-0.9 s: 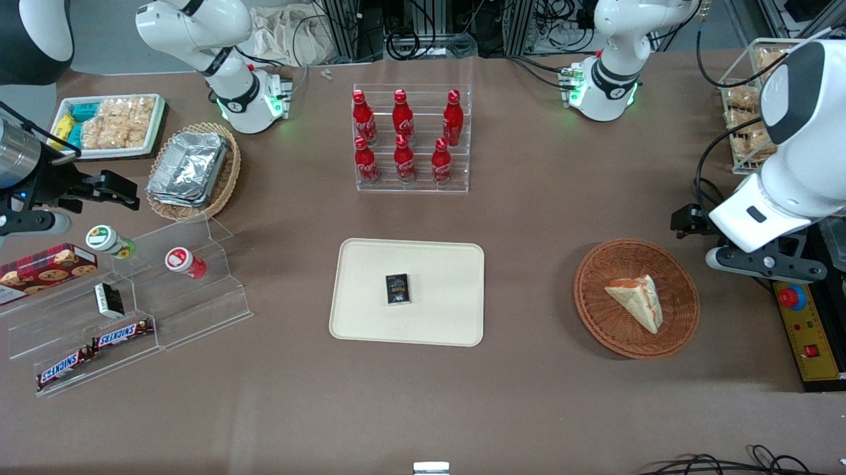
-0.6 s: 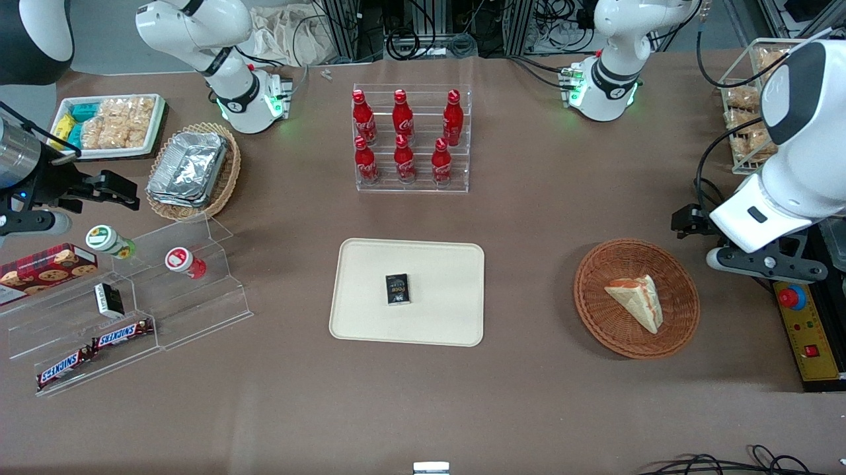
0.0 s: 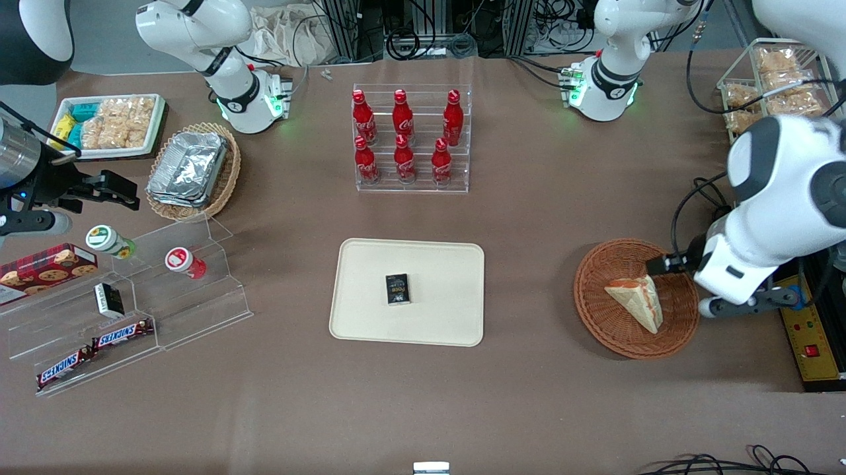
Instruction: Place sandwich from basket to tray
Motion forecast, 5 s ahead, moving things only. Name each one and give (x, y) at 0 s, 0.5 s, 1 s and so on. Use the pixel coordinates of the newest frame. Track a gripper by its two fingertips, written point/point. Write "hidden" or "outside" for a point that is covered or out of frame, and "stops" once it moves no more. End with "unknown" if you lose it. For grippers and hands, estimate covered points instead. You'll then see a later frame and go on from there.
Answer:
triangular sandwich: (637, 300) (637, 300) (637, 300) (636, 302) (636, 305) (570, 290) (505, 275) hidden hidden (455, 292) (455, 292)
gripper: (654, 279)/(699, 271) (637, 310)/(666, 289) (632, 312)/(658, 291) (629, 311)/(647, 295) (641, 305)/(649, 300) (617, 267)/(626, 267) (503, 250)/(511, 251) (449, 281)/(457, 281) (445, 289)/(470, 291) (532, 287)/(578, 282) (691, 251)/(742, 253)

